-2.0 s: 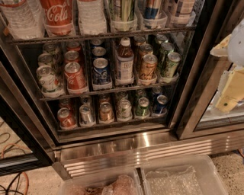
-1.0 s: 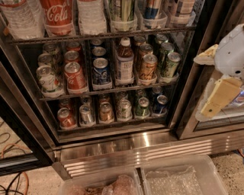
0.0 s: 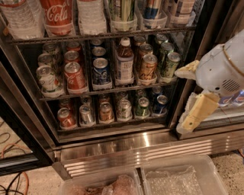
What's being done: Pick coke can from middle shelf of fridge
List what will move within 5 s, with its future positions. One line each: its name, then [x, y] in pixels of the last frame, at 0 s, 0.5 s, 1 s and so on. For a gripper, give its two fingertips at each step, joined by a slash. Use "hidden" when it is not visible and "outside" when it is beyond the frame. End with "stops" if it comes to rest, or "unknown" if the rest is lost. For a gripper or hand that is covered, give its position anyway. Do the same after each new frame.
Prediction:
robot gripper with yellow fingers: [179, 131]/[175, 73] [166, 136]/[162, 79] [154, 137]/[152, 81] [136, 139]/[137, 87] [117, 145]/[120, 96] [118, 144]/[122, 94] [111, 143]/[119, 95] [92, 142]/[108, 95] [75, 140]/[98, 94] [70, 141]/[94, 95] [64, 144]/[89, 99]

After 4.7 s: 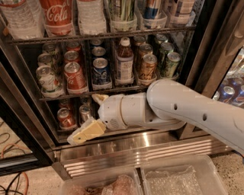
robot gripper with yellow fingers: [69, 141]/[92, 96] [62, 146]/[87, 101] [59, 147]/[88, 105] [57, 145]/[91, 106] [55, 143]/[92, 105] [53, 141]/[92, 104] [50, 136]/[92, 102] [48, 130]/[90, 96] [51, 123]/[91, 92] [50, 122]/[90, 91] [49, 121]/[90, 90]

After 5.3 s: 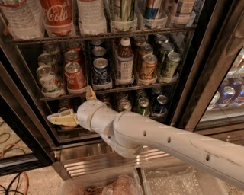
robot gripper with yellow fingers: [48, 118]/[89, 86] [48, 115]/[88, 84] [50, 111]/[89, 81] [52, 108]/[89, 80] [52, 105]/[90, 79] [50, 102]/[90, 75] [45, 101]/[86, 73] [50, 94]/[84, 72] [56, 89]/[83, 72] [62, 84]/[83, 73] [64, 83]/[84, 73]

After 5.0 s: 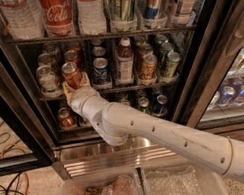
robot gripper with yellow fingers: [64, 83]/[84, 73] [64, 83]/[84, 73] [56, 87]/[83, 73] [42, 94]/[85, 74] [41, 96]/[88, 76] [41, 94]/[89, 75] [40, 92]/[90, 75] [48, 87]/[86, 74] [62, 82]/[84, 74] [63, 82]/[85, 74] [64, 81]/[86, 74]

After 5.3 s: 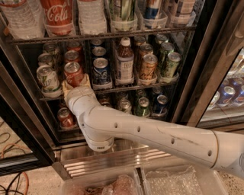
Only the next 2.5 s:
red coke can: [74, 75] [72, 73] [70, 70] [66, 69] [67, 71] [71, 77]
red coke can: [74, 64] [74, 63] [74, 63] [74, 64] [74, 66] [74, 70]
robot gripper with yellow fingers: [64, 81]/[87, 75] [63, 80]/[85, 72] [61, 78]/[83, 69] [57, 77]/[79, 67] [58, 80]/[80, 68] [63, 86]/[84, 74]

